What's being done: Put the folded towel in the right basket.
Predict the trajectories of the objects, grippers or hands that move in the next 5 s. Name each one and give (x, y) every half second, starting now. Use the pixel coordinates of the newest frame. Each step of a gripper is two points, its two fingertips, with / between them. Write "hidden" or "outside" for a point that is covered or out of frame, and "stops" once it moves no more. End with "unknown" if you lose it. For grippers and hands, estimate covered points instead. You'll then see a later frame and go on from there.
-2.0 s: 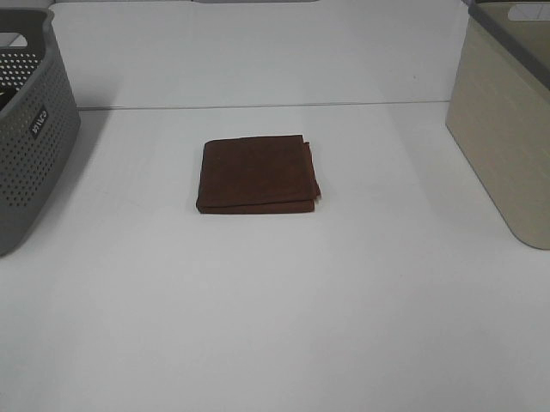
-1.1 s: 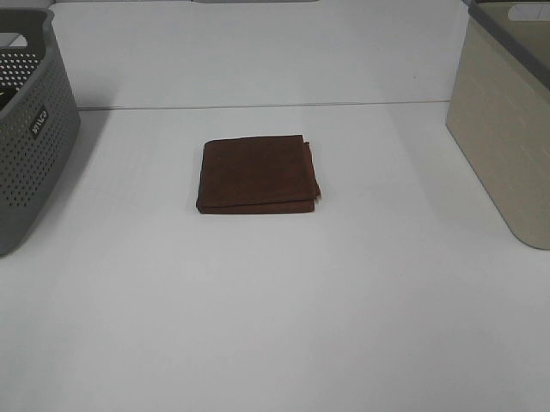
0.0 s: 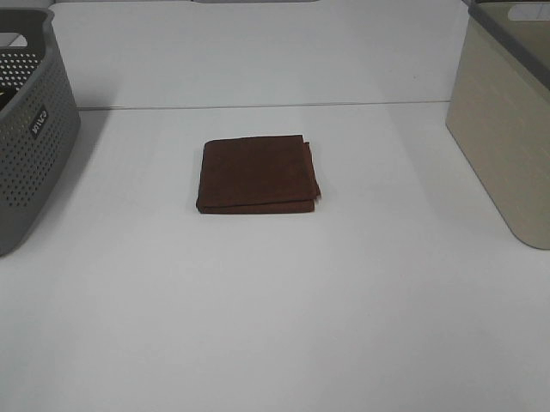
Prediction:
black robot gripper: outside outside outside outside outside outside outside (443, 26)/(497, 30) (345, 102)/(386, 113) (310, 144)/(344, 160) (298, 159)/(327, 177)

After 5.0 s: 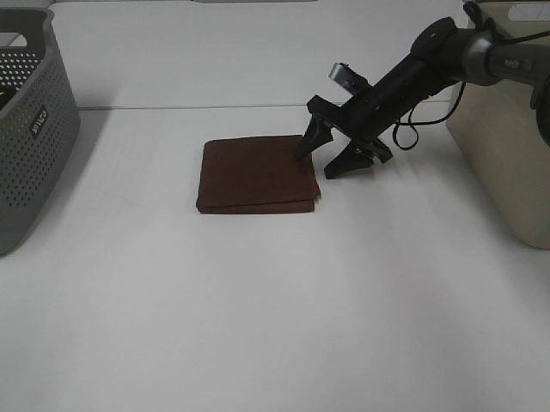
folded brown towel: (258, 174) (247, 177) (266, 162) (337, 72) (411, 19) (503, 10) hidden hidden hidden hidden hidden
black robot gripper: (298, 159)/(327, 177) (274, 177)/(297, 178) (289, 157)/(300, 156) (330, 58)/(339, 57) outside outside outside outside outside outside outside

